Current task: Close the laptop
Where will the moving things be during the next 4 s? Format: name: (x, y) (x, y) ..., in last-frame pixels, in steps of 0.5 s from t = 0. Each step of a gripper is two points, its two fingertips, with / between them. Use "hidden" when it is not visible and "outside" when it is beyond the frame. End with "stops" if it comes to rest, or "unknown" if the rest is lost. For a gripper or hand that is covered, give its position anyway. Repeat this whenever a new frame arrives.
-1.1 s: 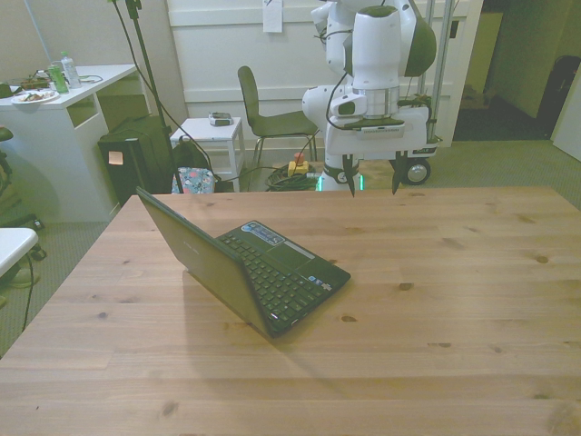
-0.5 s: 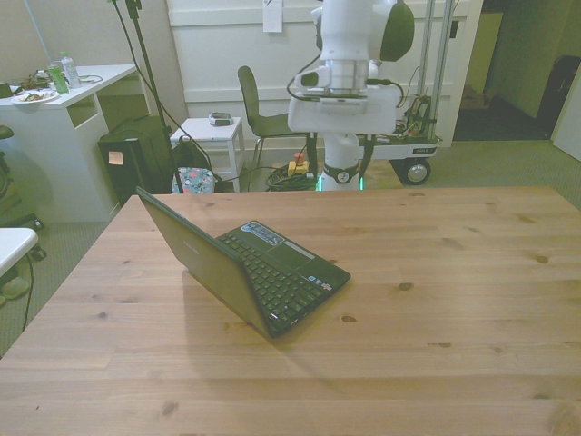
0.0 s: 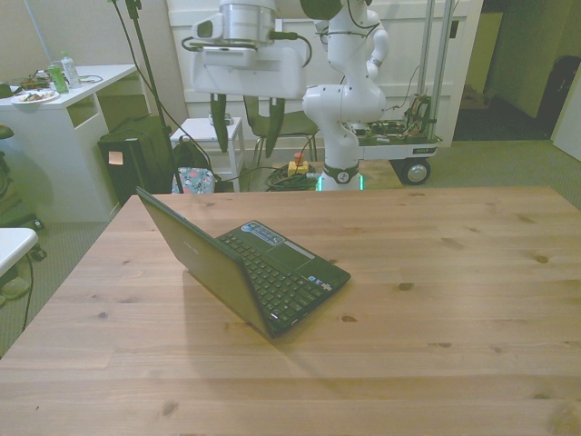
black laptop: (249, 267) (249, 267) (249, 267) (249, 267) (249, 267) (249, 266) (253, 261) (259, 258) (266, 271)
robot gripper: (224, 153)/(268, 157) (163, 157)/(204, 164) (102, 162)/(140, 171) (81, 184)/(119, 196) (107, 210)/(141, 220) (150, 234)/(173, 240) (221, 240)/(229, 241) (266, 221)/(269, 221) (274, 234)/(277, 234)

